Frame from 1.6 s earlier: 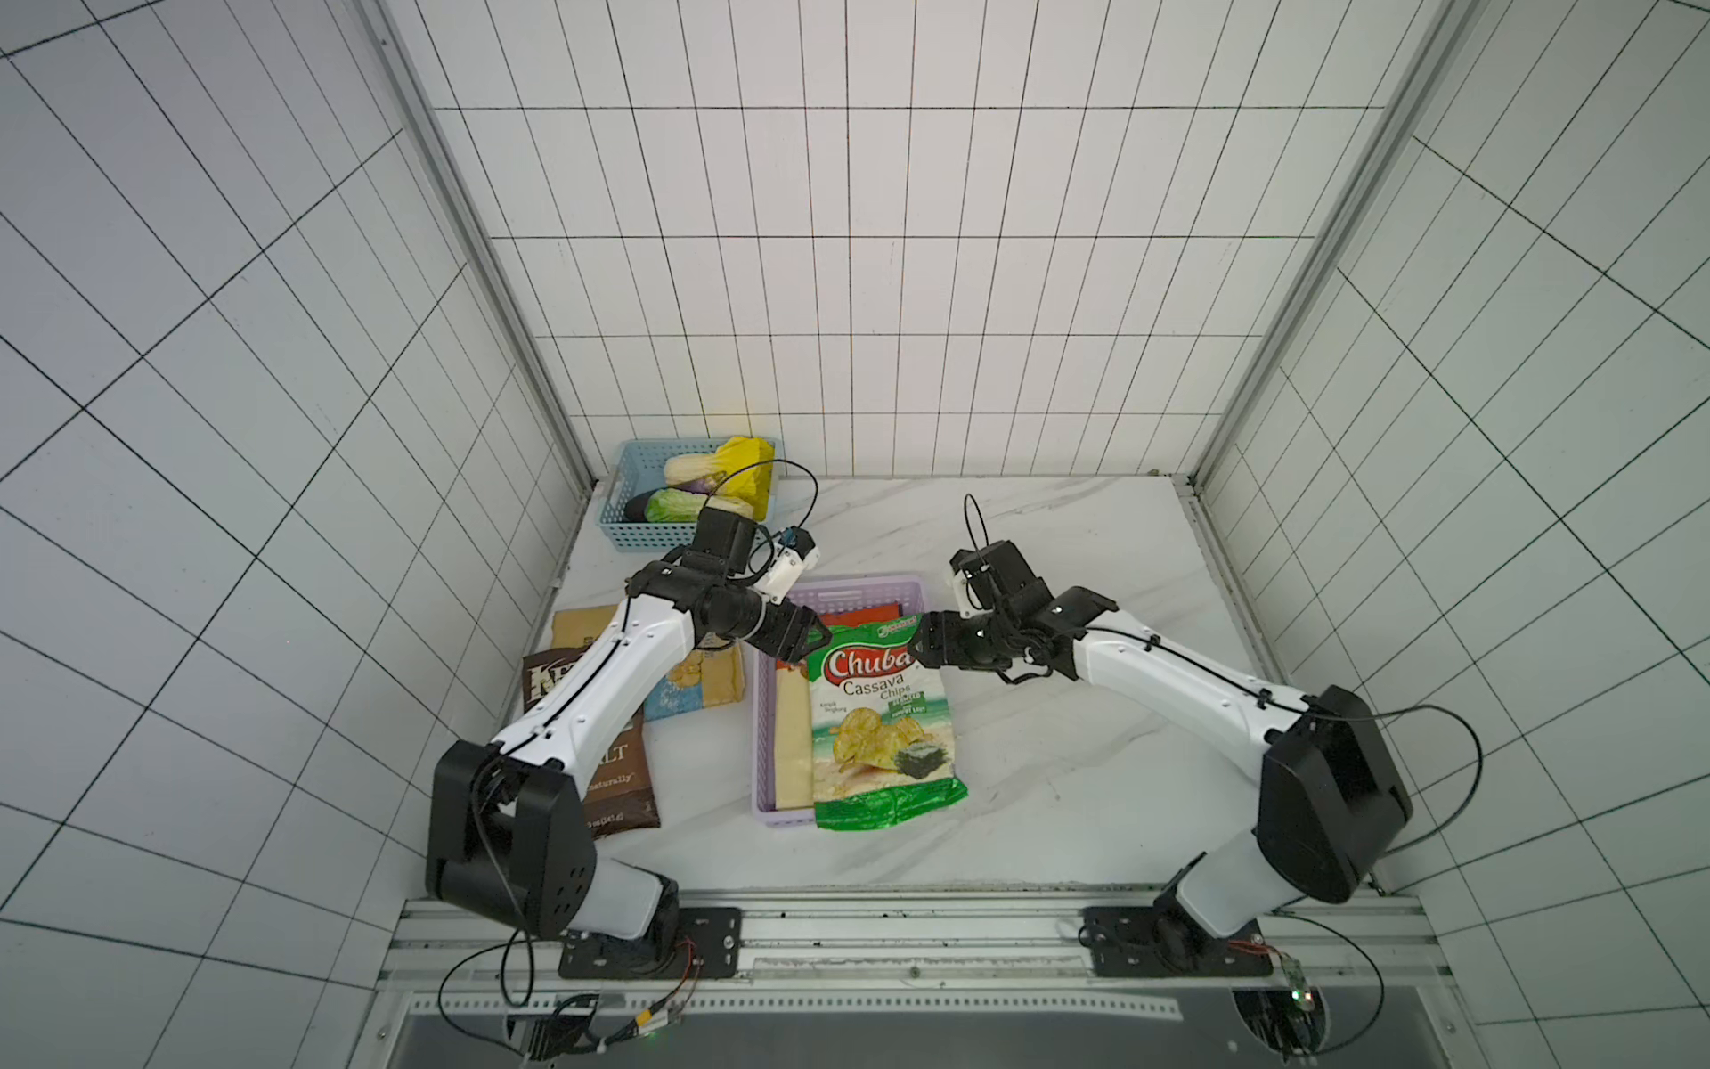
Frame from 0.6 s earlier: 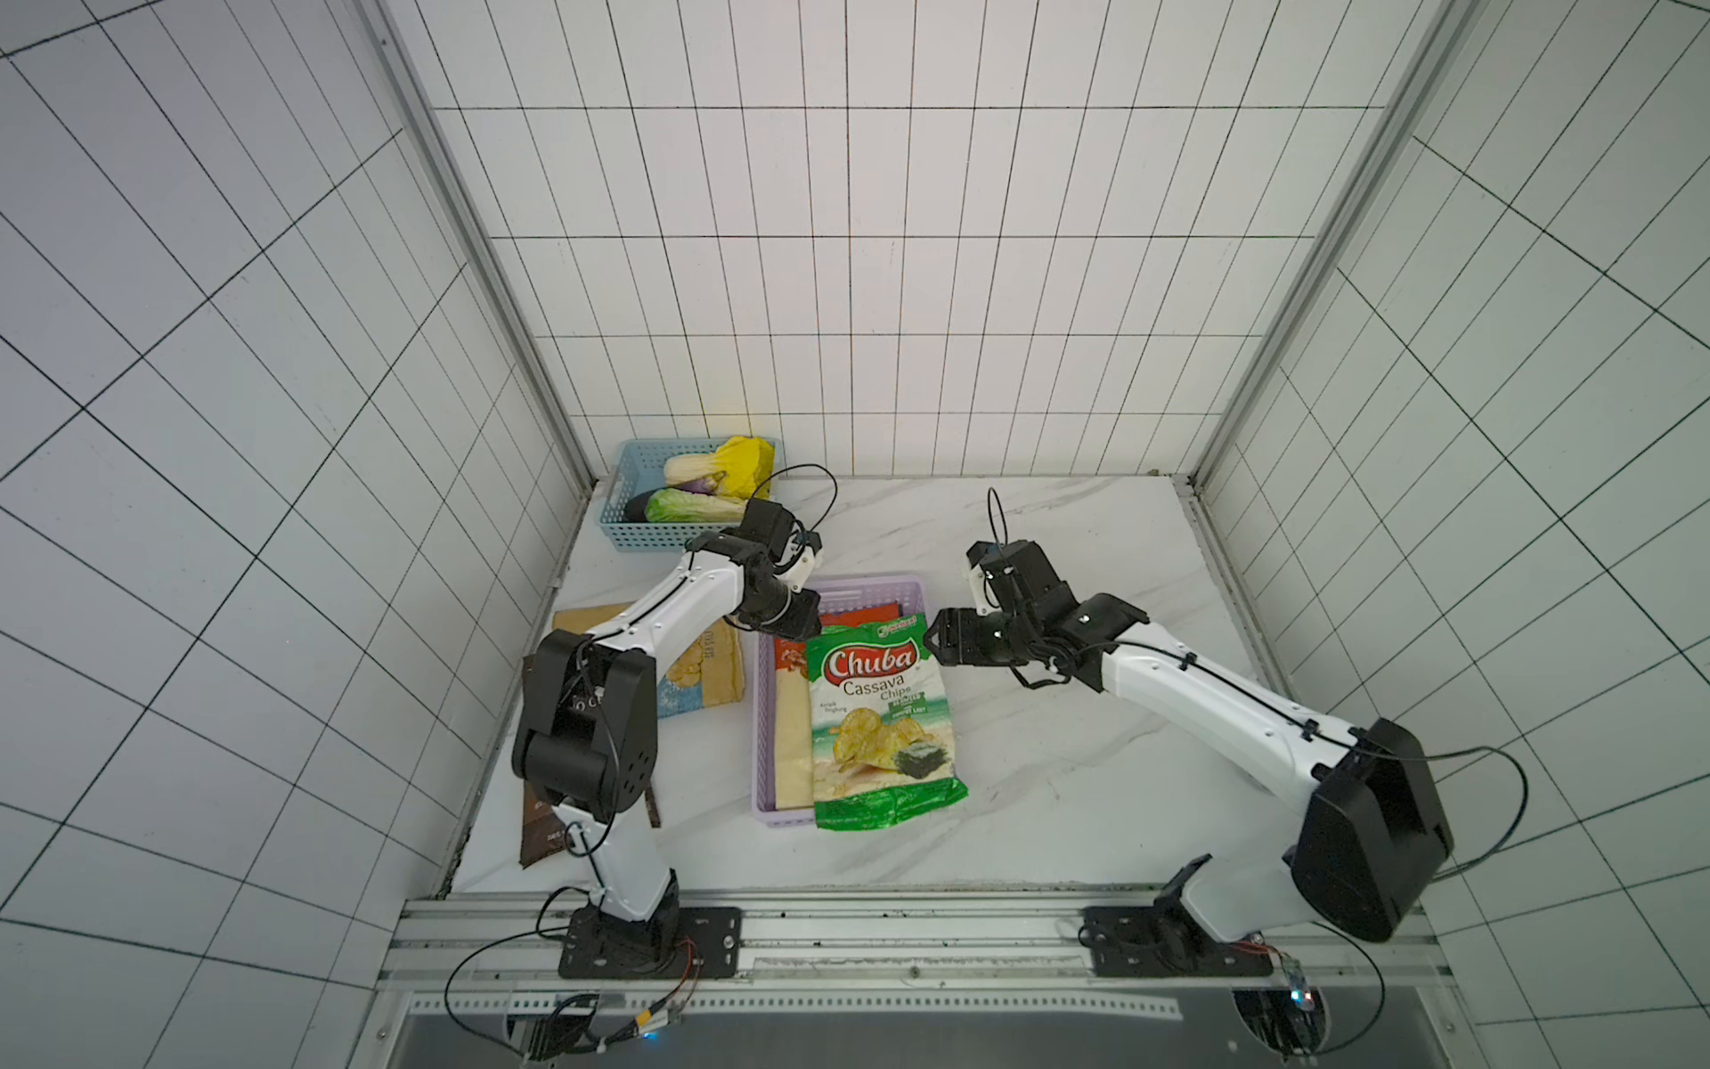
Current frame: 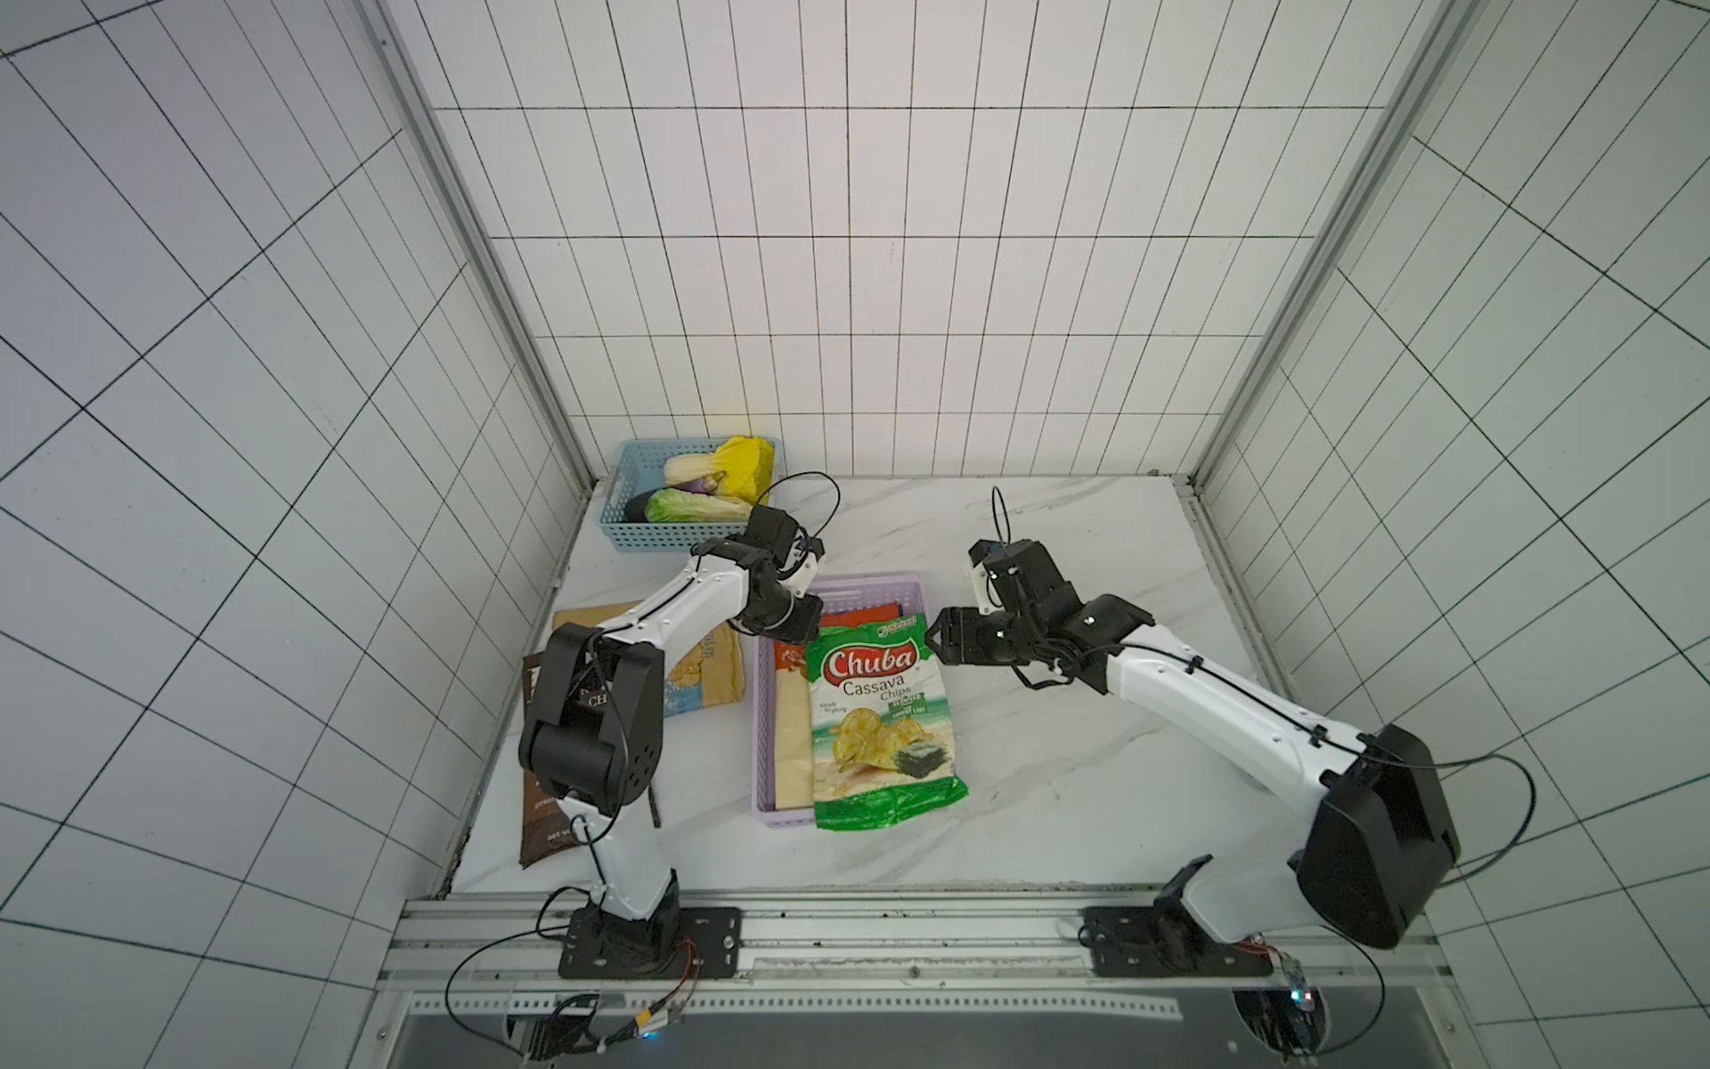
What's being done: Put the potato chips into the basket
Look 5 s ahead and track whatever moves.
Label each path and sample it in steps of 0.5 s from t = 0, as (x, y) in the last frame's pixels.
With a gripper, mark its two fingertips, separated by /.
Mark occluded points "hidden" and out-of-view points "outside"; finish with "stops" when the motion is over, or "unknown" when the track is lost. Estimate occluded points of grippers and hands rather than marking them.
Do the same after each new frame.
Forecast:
robot's left gripper: (807, 634)/(813, 636) (803, 633)/(804, 634) (788, 619)/(790, 621) (785, 600)/(796, 609) (782, 626)/(796, 636) (788, 630)/(800, 638) (788, 635)/(799, 642) (795, 638)/(796, 639) (782, 626)/(783, 627) (778, 611)/(792, 621) (783, 639)/(801, 651)
robot's right gripper: (927, 638)/(966, 640) (927, 639)/(966, 640) (917, 649)/(955, 648) (908, 672)/(945, 667) (910, 676)/(948, 671) (913, 675)/(952, 670) (914, 675)/(952, 670) (914, 676)/(951, 671) (914, 675)/(952, 670) (919, 691)/(958, 685) (923, 740)/(959, 732)

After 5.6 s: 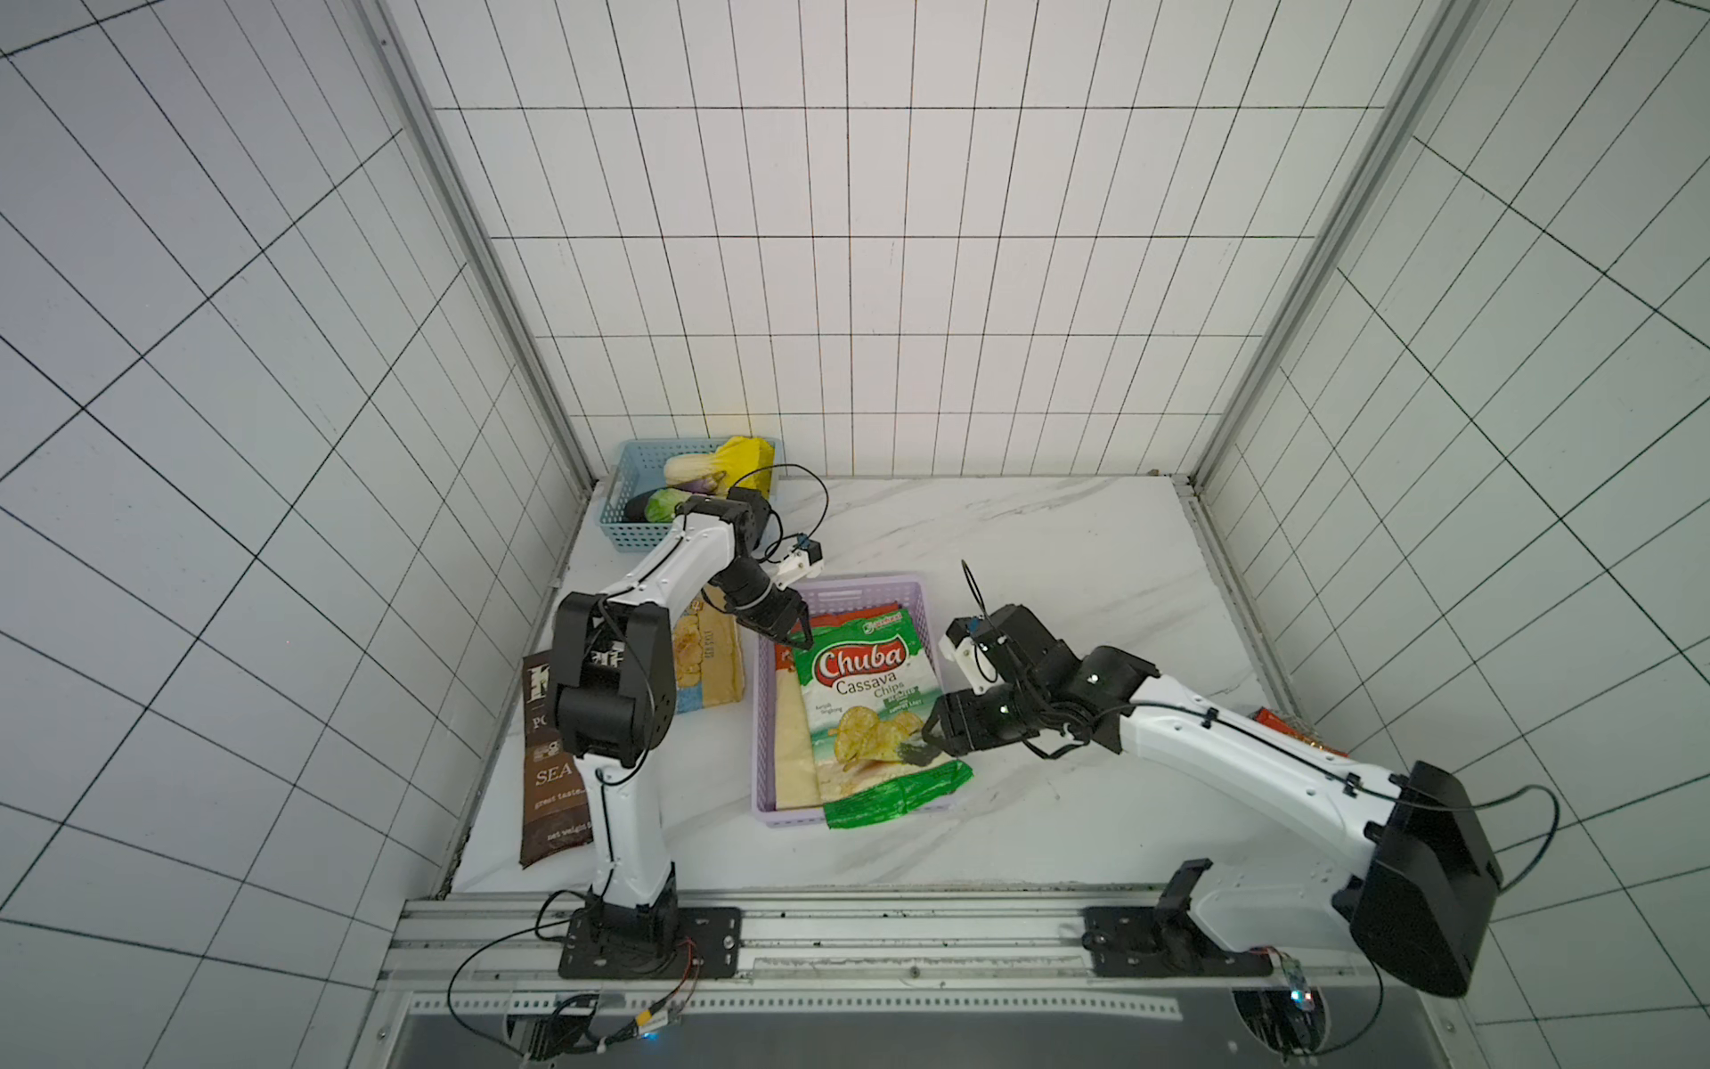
green Chuba cassava chips bag: (876, 716) (876, 719) (876, 719) (856, 704) (838, 692) (837, 690) (841, 689) stops
robot's left gripper: (785, 636)/(807, 647) (800, 645)/(808, 648) (801, 646)/(802, 647) (782, 624)/(783, 624) (781, 611)/(782, 612) (783, 607)/(785, 608) (782, 605)/(783, 606) (781, 605)/(783, 606) (787, 610)/(788, 611) (790, 600)/(793, 602) (781, 561)/(819, 586)
robot's right gripper: (923, 738)/(959, 730) (925, 736)/(961, 728) (926, 735)/(962, 727) (923, 737)/(959, 729) (907, 747)/(942, 738) (893, 740)/(908, 735) (877, 739)/(893, 733) (896, 730)/(914, 723) (928, 723)/(950, 716) (910, 730)/(932, 721) (891, 747)/(914, 739)

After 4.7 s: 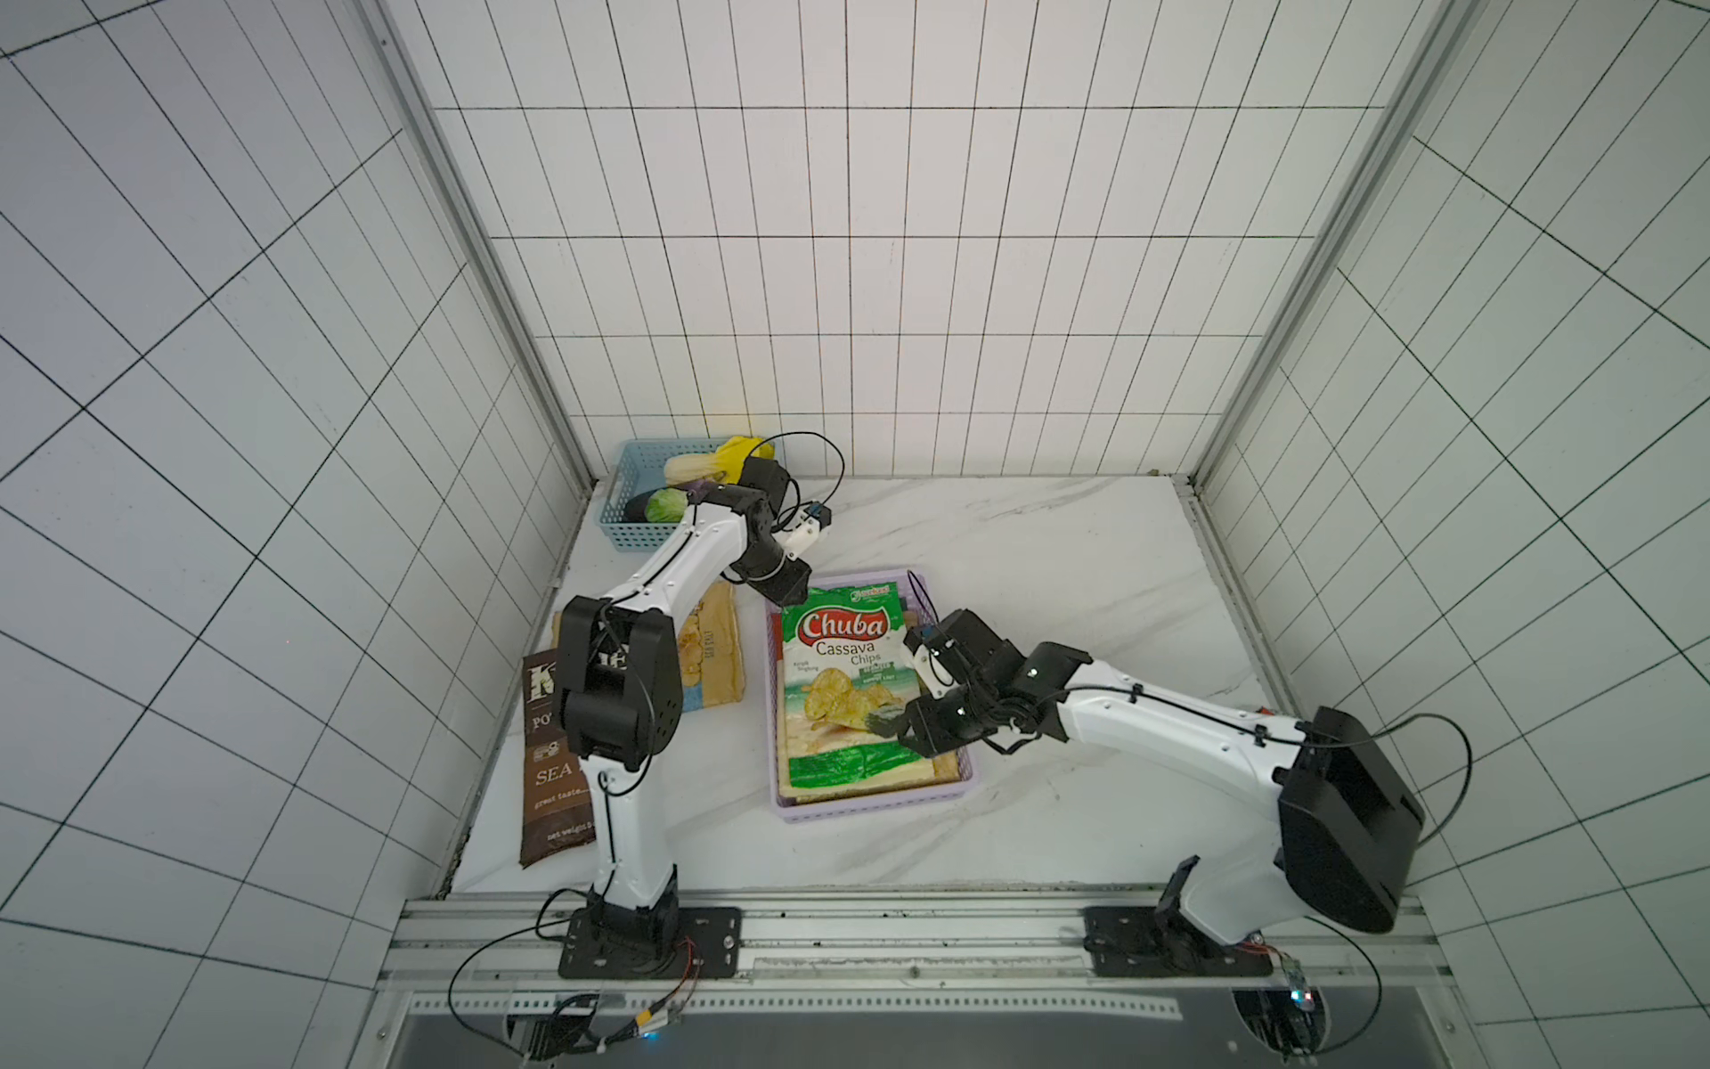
robot's left gripper: (787, 590)/(802, 600) (782, 547)/(818, 572) (810, 616)/(813, 618) (806, 628)/(809, 630) (805, 628)/(808, 630) (799, 626)/(806, 631) (804, 585)/(814, 591) (811, 604)/(821, 611) (815, 610)/(824, 617) (815, 616)/(823, 622) (804, 603)/(814, 611)
robot's right gripper: (899, 741)/(922, 734) (890, 748)/(913, 739) (869, 746)/(890, 739) (882, 759)/(902, 754) (900, 761)/(921, 757) (901, 714)/(923, 708) (899, 672)/(921, 669) (911, 674)/(934, 672) stops

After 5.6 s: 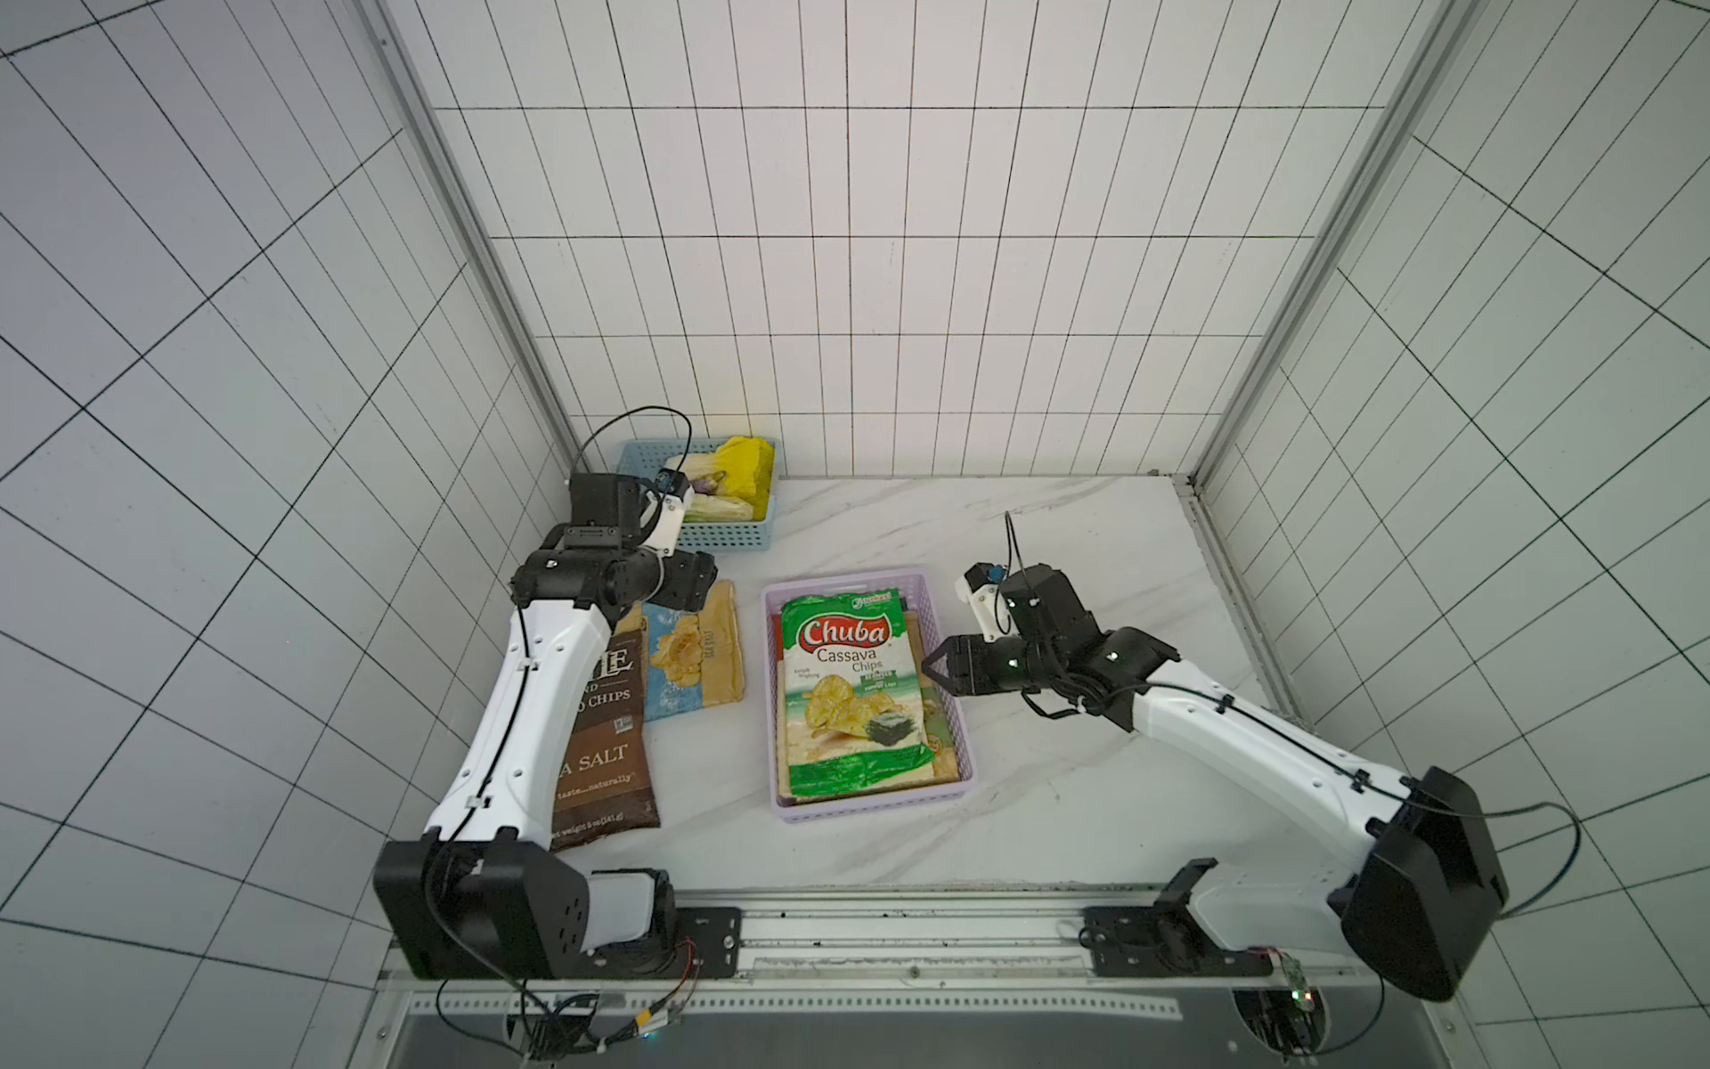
robot's left gripper: (653, 560)/(710, 575) (577, 642)/(645, 648) (583, 684)/(647, 686) (601, 718)/(653, 728) (600, 727)/(632, 732) (607, 721)/(619, 722) (610, 718)/(612, 718) (611, 701)/(613, 701) (601, 702)/(642, 707) (610, 711)/(623, 713) (607, 711)/(610, 711)
robot's right gripper: (923, 667)/(952, 665) (892, 690)/(923, 685) (905, 698)/(936, 691) stops

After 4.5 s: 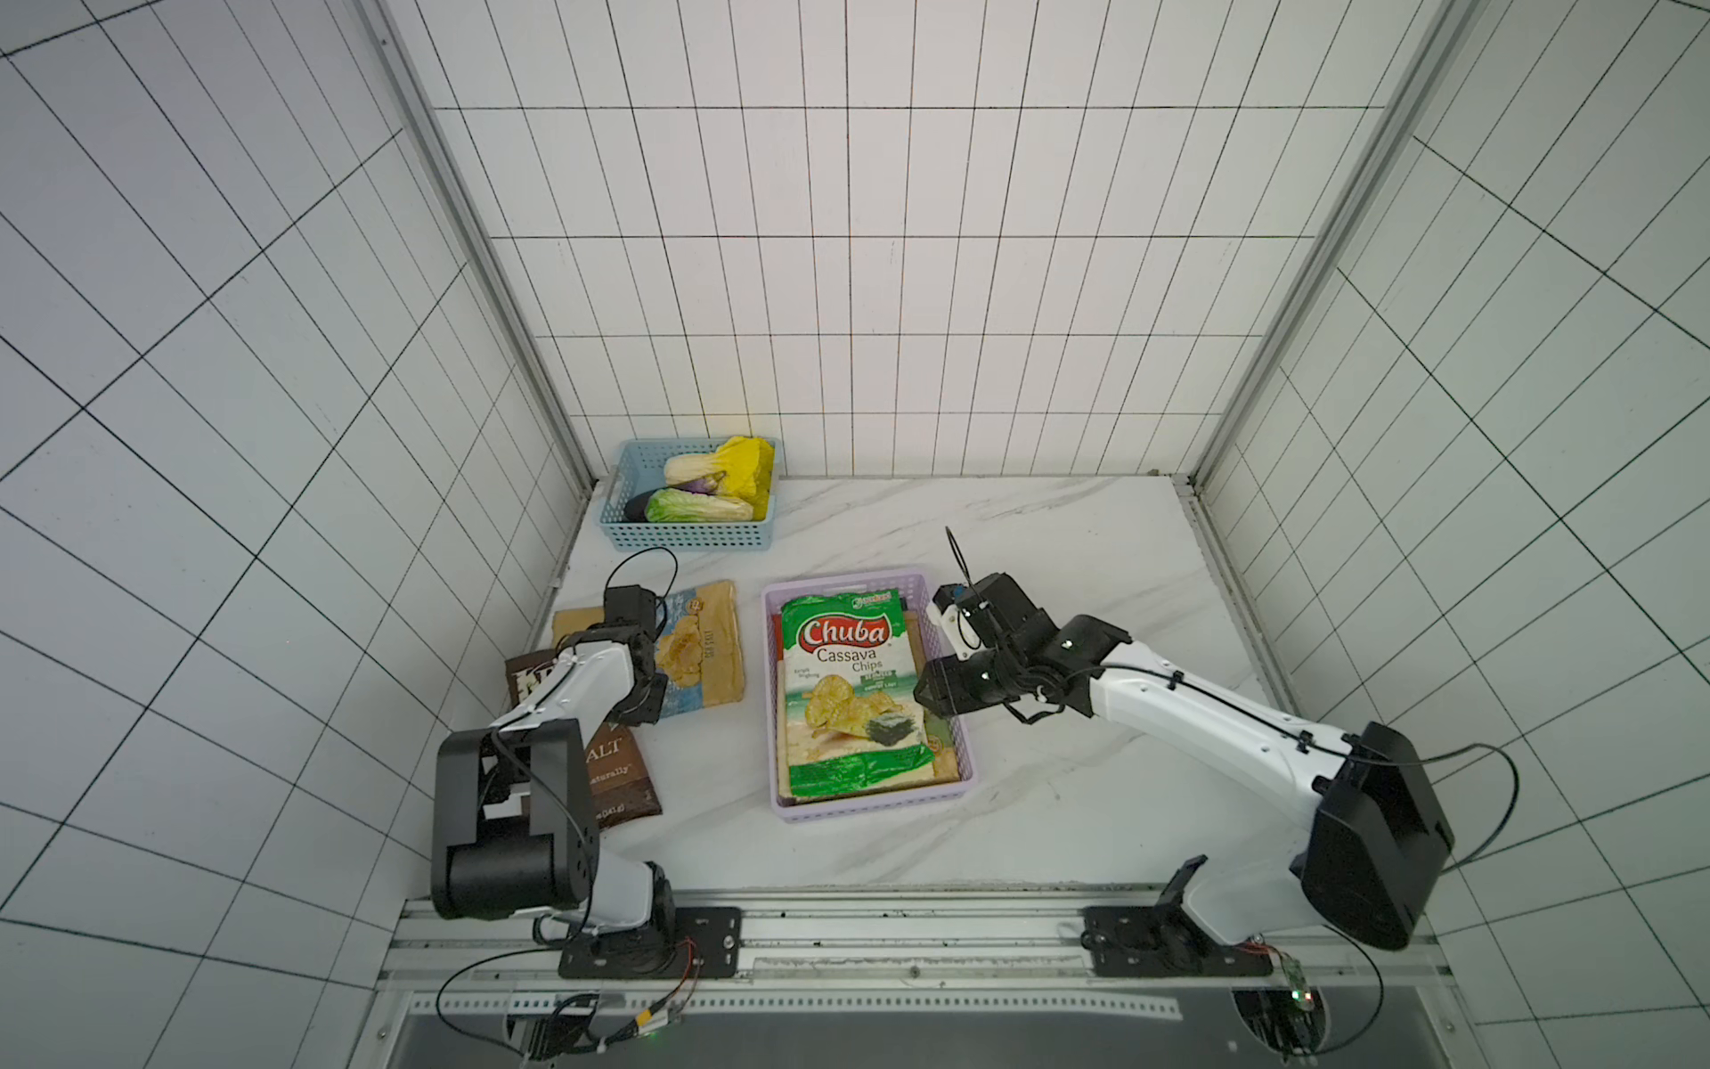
brown Kettle potato chips bag: (580, 746) (577, 743) (593, 714) (646, 664) (694, 634) (738, 619) (773, 623) (800, 644) (827, 664) stops
robot's left gripper: (610, 711)/(624, 713) (607, 711)/(610, 711) (622, 687)/(624, 688) (647, 660)/(650, 660) (689, 610)/(691, 610) (730, 584)/(732, 585) (746, 582)/(749, 582) (704, 598)/(753, 608) (699, 676)/(734, 683) (728, 689)/(734, 690) (728, 698)/(730, 698)
robot's right gripper: (917, 696)/(948, 688) (917, 696)/(948, 688) (915, 694)/(947, 686) (914, 690)/(946, 682) (836, 666)/(868, 646) (780, 716)/(814, 681) (783, 713)/(814, 681) (864, 673)/(899, 664) (911, 615)/(941, 620) stops

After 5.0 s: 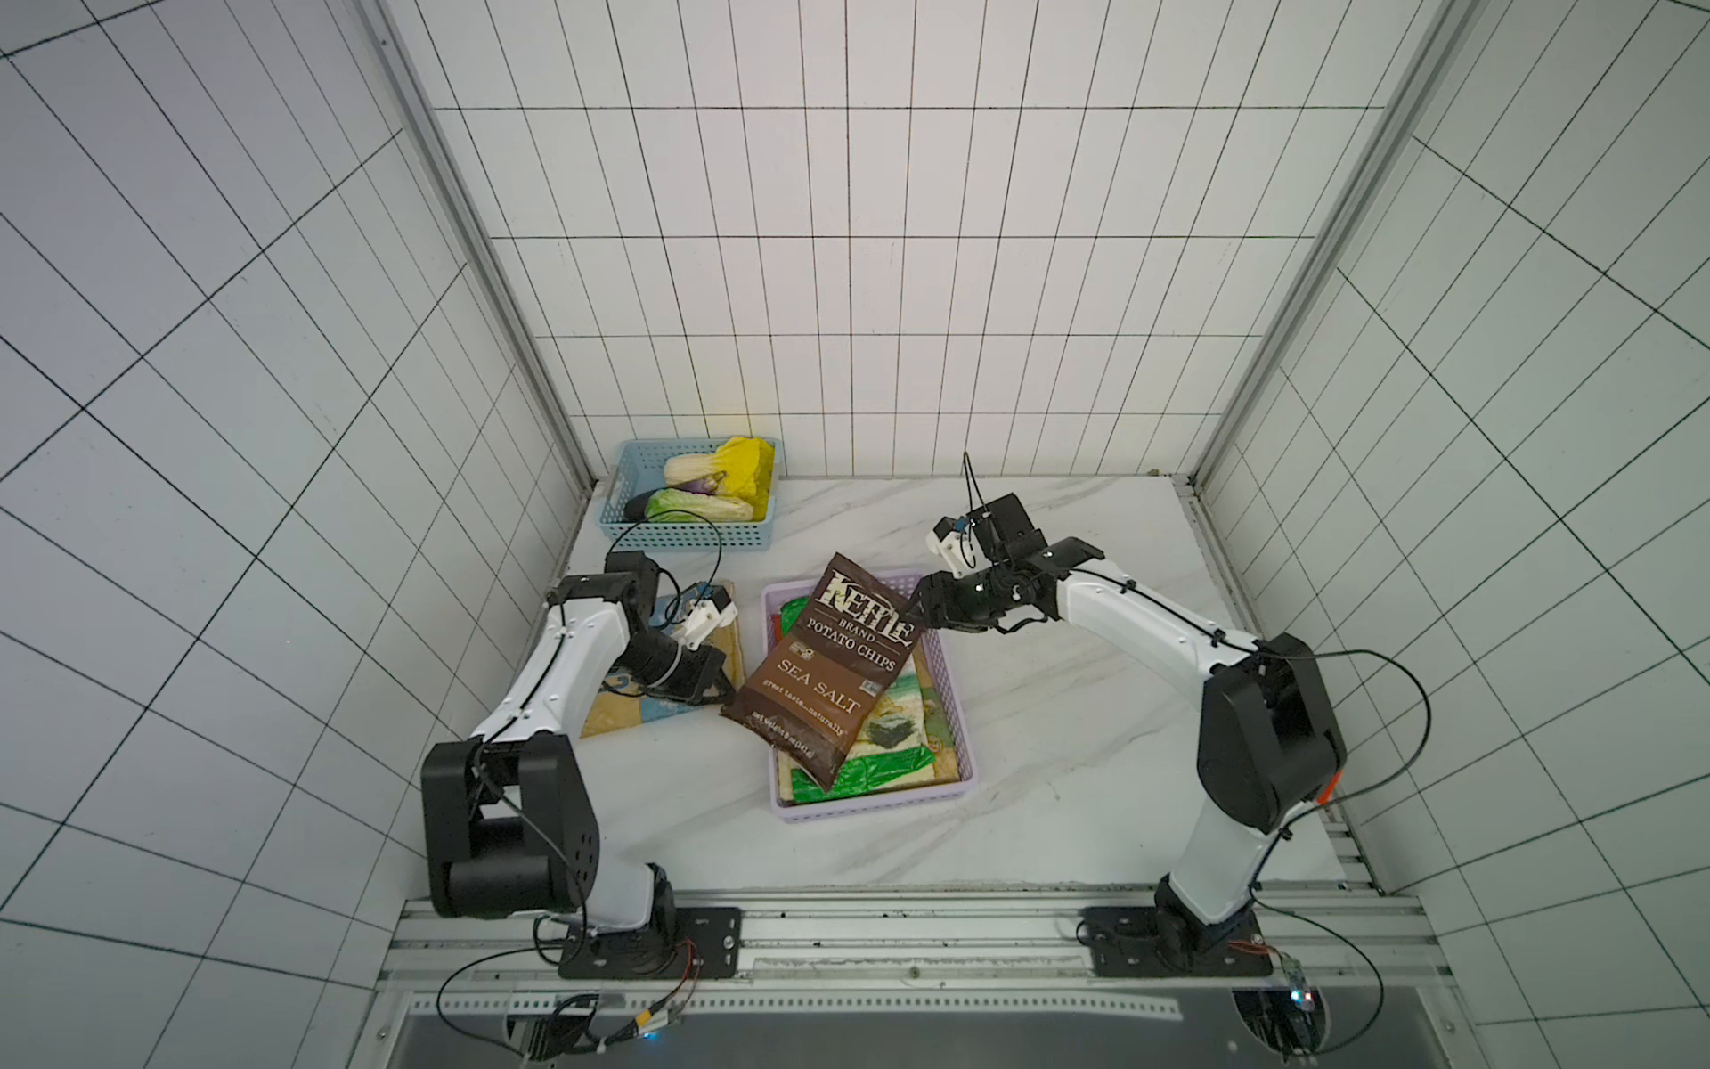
brown Kettle potato chips bag: (826, 668) (825, 670) (824, 672) (823, 673) (823, 673) (823, 671) (824, 670) (832, 666) (850, 670) (868, 673) (871, 679)
robot's left gripper: (728, 698)/(730, 699) (730, 701)/(732, 701) (730, 701)/(731, 701) (712, 697)/(739, 704) (714, 706)/(740, 713) (736, 716)/(741, 718) (741, 717)/(742, 718) (760, 720)/(761, 720) (802, 739)/(803, 739) (799, 734)/(822, 756) (719, 645)/(766, 667)
robot's right gripper: (901, 617)/(927, 621) (894, 635)/(912, 641) (896, 636)/(915, 645) (889, 636)/(911, 646) (888, 638)/(904, 645) (890, 638)/(897, 641) (893, 637)/(895, 638) (894, 615)/(895, 615) (903, 600)/(903, 601) (904, 604)/(910, 606) (906, 596)/(933, 600)

